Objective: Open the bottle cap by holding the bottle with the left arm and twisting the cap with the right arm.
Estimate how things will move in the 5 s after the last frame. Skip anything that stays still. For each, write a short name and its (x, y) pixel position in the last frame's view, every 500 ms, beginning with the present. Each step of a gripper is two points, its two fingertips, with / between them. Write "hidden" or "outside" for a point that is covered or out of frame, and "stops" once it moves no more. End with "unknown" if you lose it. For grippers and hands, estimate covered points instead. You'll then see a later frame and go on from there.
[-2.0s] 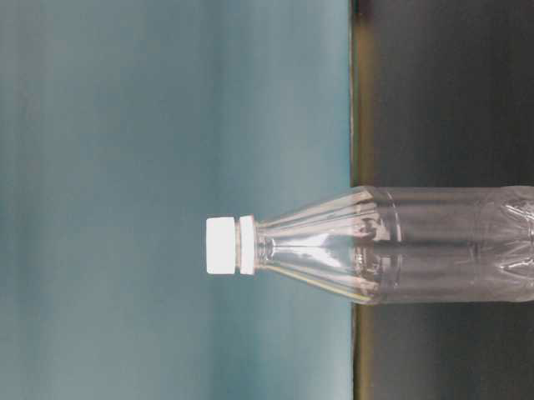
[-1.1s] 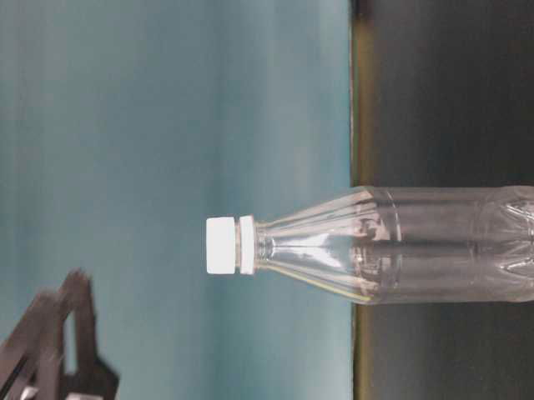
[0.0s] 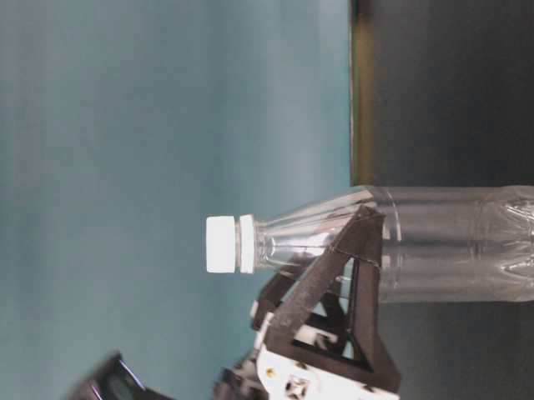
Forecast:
clear plastic bottle: (400, 244) (400, 242) (400, 250) stops
white bottle cap: (221, 244) (220, 240) (221, 252) (221, 252) (221, 252) (221, 252) (221, 251) (220, 250) (219, 260) (220, 259) (220, 254)
left gripper: outside outside outside outside (122, 122)/(58, 202) (159, 161)/(113, 251) (198, 196)/(171, 278) (225, 216)/(211, 275) (232, 239)/(225, 277) (228, 255)/(226, 262) (226, 264)/(229, 243)
right gripper: (373, 209)/(327, 235) (407, 206)/(367, 231) (492, 226)/(437, 246) (498, 229)/(444, 238) stops

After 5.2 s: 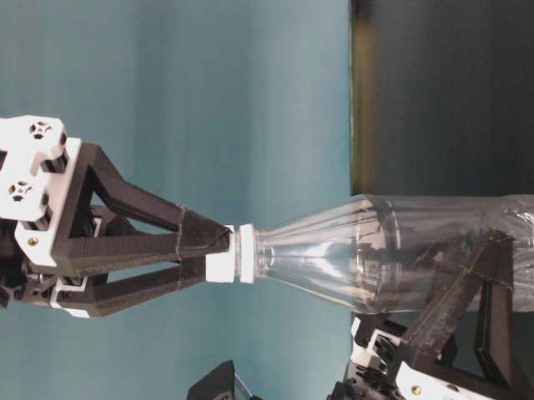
left gripper: (225, 267)/(230, 238) (225, 267)/(232, 237) (223, 268)/(252, 223) (124, 204)/(93, 239) (151, 228)/(127, 308) (209, 219)/(200, 303) (235, 213)/(233, 278) (235, 237)/(235, 268) (231, 260)/(235, 253) (228, 272)/(238, 246) (225, 272)/(243, 236)

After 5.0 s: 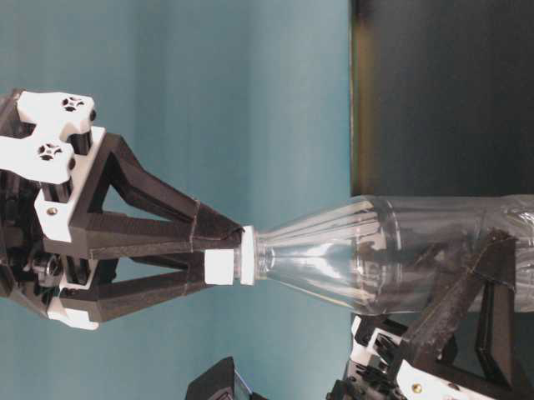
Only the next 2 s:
left gripper: (225, 272)/(243, 236) (225, 272)/(243, 235) (224, 280)/(240, 233) (128, 236)/(124, 207) (110, 158)/(78, 149)
right gripper: (504, 232)/(446, 242) (504, 232)/(446, 242) (504, 231)/(446, 242) (504, 231)/(446, 242) (515, 230)/(443, 246)

